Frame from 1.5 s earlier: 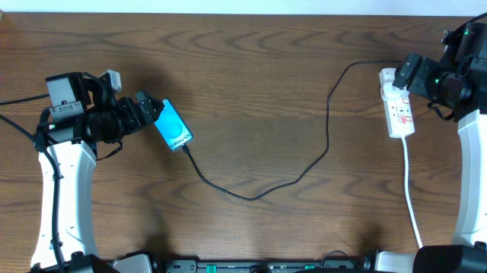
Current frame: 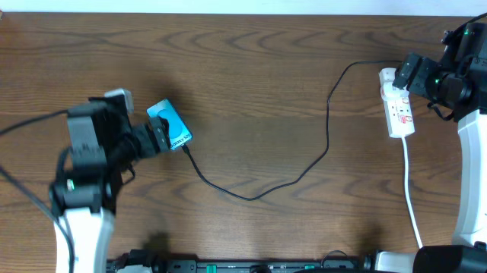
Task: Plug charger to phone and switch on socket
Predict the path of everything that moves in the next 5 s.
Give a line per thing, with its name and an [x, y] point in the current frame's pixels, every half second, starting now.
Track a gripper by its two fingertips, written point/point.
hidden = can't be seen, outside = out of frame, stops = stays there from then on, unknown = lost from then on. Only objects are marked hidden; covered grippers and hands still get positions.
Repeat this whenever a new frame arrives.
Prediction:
robot's left gripper: [129, 130]/[166, 123] [117, 132]/[159, 130] [110, 142]/[154, 142] [118, 146]/[159, 146] [130, 155]/[167, 153] stops
robot's right gripper: [398, 71]/[439, 86] [399, 71]/[439, 87] [399, 71]/[440, 87] [399, 71]/[440, 87] [399, 71]/[440, 87] [399, 71]/[439, 87] [399, 71]/[440, 87] [399, 71]/[440, 87] [413, 58]/[457, 74] [404, 79]/[451, 89] [384, 123]/[429, 128]

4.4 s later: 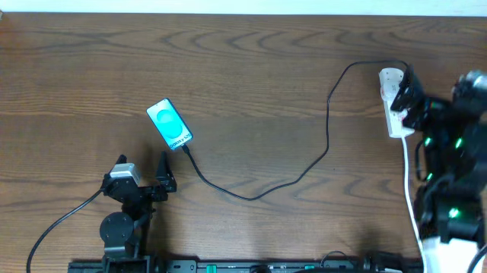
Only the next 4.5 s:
robot's right gripper: [408, 71]/[455, 82] [387, 117]/[433, 122] [366, 144]/[411, 144] [356, 156]/[399, 154] stops

